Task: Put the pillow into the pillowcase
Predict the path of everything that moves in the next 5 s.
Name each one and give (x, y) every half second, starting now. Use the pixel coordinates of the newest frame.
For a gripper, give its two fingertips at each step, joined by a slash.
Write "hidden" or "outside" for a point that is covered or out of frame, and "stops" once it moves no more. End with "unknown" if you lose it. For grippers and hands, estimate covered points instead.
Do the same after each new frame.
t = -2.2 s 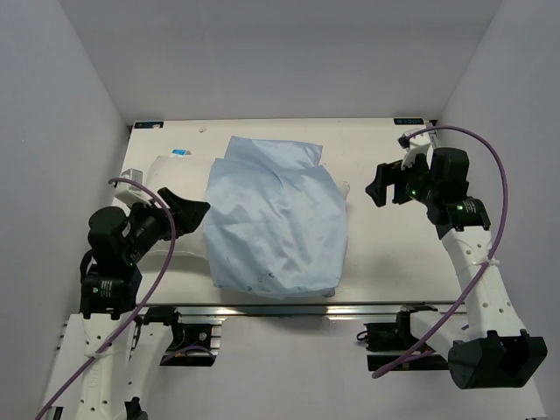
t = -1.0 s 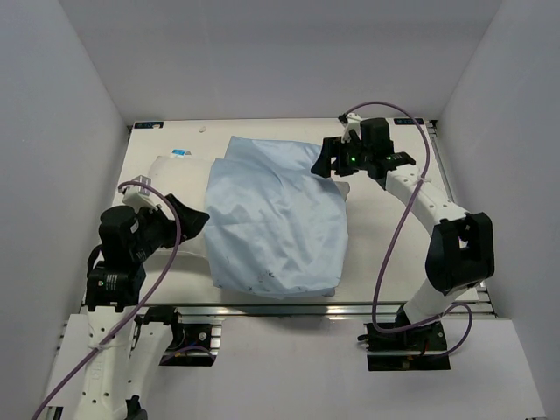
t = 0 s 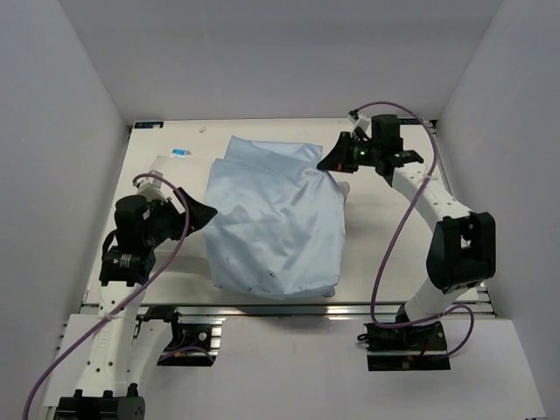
light blue pillowcase: (275, 220) (316, 203) (342, 203) (355, 207) (354, 210) (354, 209) (351, 207) (342, 197) (342, 192) (338, 193) (337, 194)
robot's left gripper: (196, 218)/(215, 209) (197, 215)/(216, 206) (199, 219)/(217, 211) (207, 216)/(224, 210) (225, 226)/(242, 222) (218, 229)/(235, 224) (217, 230)/(234, 224) (217, 223)/(235, 217) (227, 212)/(245, 207) (251, 202)/(273, 202) (236, 195)/(259, 192)
robot's right gripper: (318, 166)/(318, 166) (384, 120)/(384, 120) (436, 144)/(436, 144) (414, 146)/(433, 144) (323, 223)/(326, 190) (309, 261)/(308, 233) (294, 209)/(294, 208) (273, 147)/(273, 147) (287, 126)/(287, 126) (241, 164)/(253, 148) (284, 141)/(302, 119)

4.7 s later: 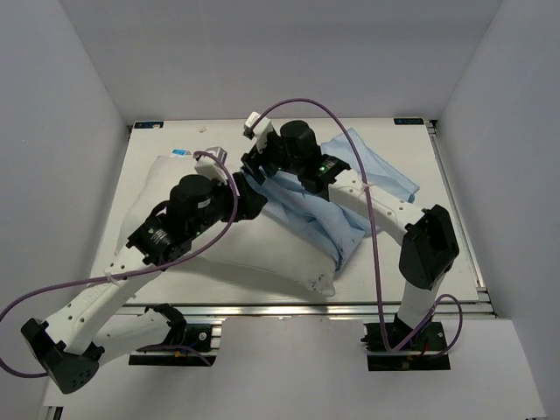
robot's left gripper: (244, 198)/(266, 197) (238, 196)/(260, 193) (240, 188)/(261, 186) (250, 182)/(254, 181) (237, 162)/(239, 162) (239, 162)/(240, 162) (231, 173)/(234, 172) (226, 174)/(234, 172) (218, 179)/(229, 177) (207, 191)/(226, 188) (207, 199)/(226, 197)
robot's right gripper: (244, 167)/(257, 147) (288, 144)/(306, 120) (291, 199)/(302, 181) (295, 199)/(298, 195) (322, 160)/(322, 160) (330, 151)/(330, 151) (312, 191)/(321, 176) (269, 186)/(280, 161) (278, 187)/(285, 163) (278, 191)/(282, 170) (283, 178)/(283, 178)

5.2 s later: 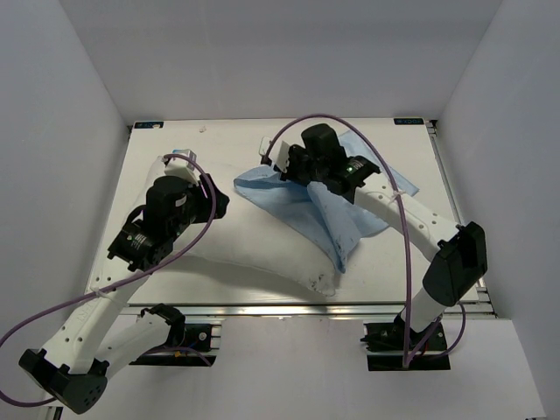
white pillow: (237, 220) (237, 220) (237, 220) (237, 220) (237, 220) (237, 220) (237, 220) (236, 219) (197, 223) (178, 229) (177, 236)
light blue pillowcase: (333, 194) (333, 194) (333, 194) (336, 194) (353, 190) (367, 184) (399, 171) (397, 190) (379, 196) (357, 194) (333, 188)
robot's left gripper: (209, 199)/(227, 197) (211, 201)/(230, 199) (213, 203)/(232, 201) (219, 203)/(239, 203) (249, 180)/(268, 188) (273, 162)/(290, 176) (285, 165)/(300, 181) (284, 183)/(284, 183) (212, 164)/(212, 164) (200, 186)/(200, 186) (213, 186)/(213, 186)
robot's right gripper: (283, 170)/(283, 170) (278, 180)/(286, 150) (284, 187)/(288, 161) (290, 171)/(290, 171) (383, 120)/(383, 120) (411, 114)/(411, 114) (464, 95)/(464, 95) (439, 120)/(439, 120) (355, 137)/(355, 137) (300, 110)/(300, 110) (305, 122)/(305, 122)

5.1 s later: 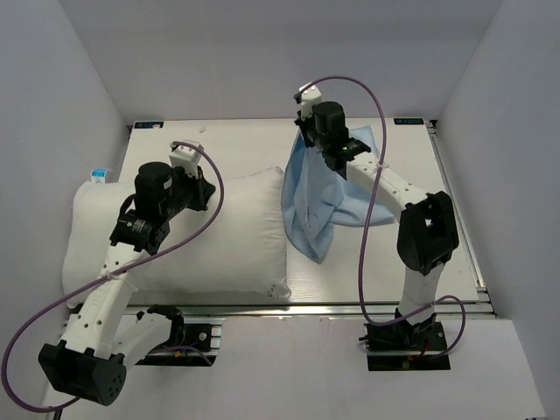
white pillow: (177, 236) (183, 230) (188, 224) (194, 218) (195, 218) (196, 219) (196, 223) (196, 226) (195, 225) (193, 221) (187, 218)
light blue pillowcase: (331, 187) (331, 186) (332, 184) (333, 182) (333, 179) (333, 179) (331, 179) (330, 179) (330, 178) (331, 178) (326, 175)
robot's left gripper: (214, 186)/(214, 186) (226, 181)/(226, 181) (232, 178)/(232, 178) (227, 160)/(227, 160) (232, 161)/(232, 161) (235, 163)/(235, 163) (233, 176)/(233, 176) (232, 175)/(232, 175) (230, 171)/(230, 171) (223, 167)/(223, 167) (203, 154)/(215, 153)
robot's right gripper: (304, 127)/(304, 127) (297, 124)/(297, 124) (289, 131)/(289, 131) (286, 143)/(286, 142) (268, 141)/(269, 139) (259, 137)/(259, 136) (272, 125)/(272, 125) (263, 141)/(263, 141) (257, 158)/(257, 158) (245, 188)/(249, 176) (289, 156)/(304, 139)

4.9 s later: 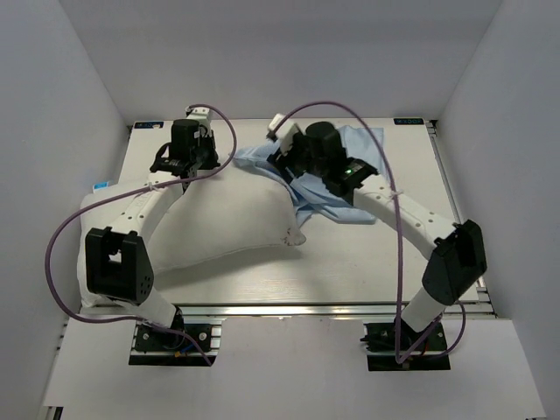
white pillow: (188, 218) (186, 219) (185, 219) (185, 219) (185, 216) (182, 202) stops
robot's left gripper: (214, 155)/(214, 155) (187, 148)/(210, 145) (228, 217)/(247, 215) (239, 231)/(257, 224) (240, 221)/(258, 213) (229, 192)/(246, 181) (226, 186)/(241, 175) (225, 183)/(240, 172) (225, 182)/(240, 172) (221, 194)/(237, 187) (191, 183)/(214, 175)
robot's right gripper: (272, 166)/(285, 147) (299, 202)/(308, 192) (295, 211)/(305, 203) (289, 200)/(297, 196) (305, 202)/(306, 201) (308, 201)/(309, 200) (300, 209)/(300, 209) (265, 198)/(265, 198) (247, 218)/(247, 218) (262, 208)/(270, 199) (276, 167)/(290, 150)

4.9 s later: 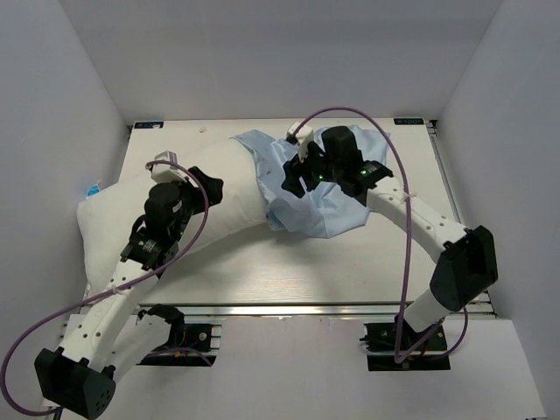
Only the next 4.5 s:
white pillow: (182, 202) (182, 202) (183, 205) (190, 212) (197, 218) (200, 220) (202, 220) (204, 218) stops
light blue pillowcase: (318, 180) (318, 180) (318, 180) (321, 182) (324, 186) (324, 190) stops
robot's left gripper: (199, 188)/(220, 180) (181, 168)/(208, 159) (196, 168)/(222, 161) (221, 185)/(230, 183) (226, 197)/(234, 195) (228, 200)/(236, 198) (233, 200)/(241, 198) (233, 193)/(242, 191) (236, 173)/(249, 170) (219, 186)/(236, 183)
robot's right gripper: (281, 186)/(293, 171) (251, 146)/(267, 133) (249, 156)/(260, 148) (254, 161)/(269, 149) (258, 163)/(270, 153) (262, 166)/(263, 165) (235, 170)/(235, 170) (242, 167)/(245, 164) (270, 156)/(286, 139) (297, 229)/(308, 210)

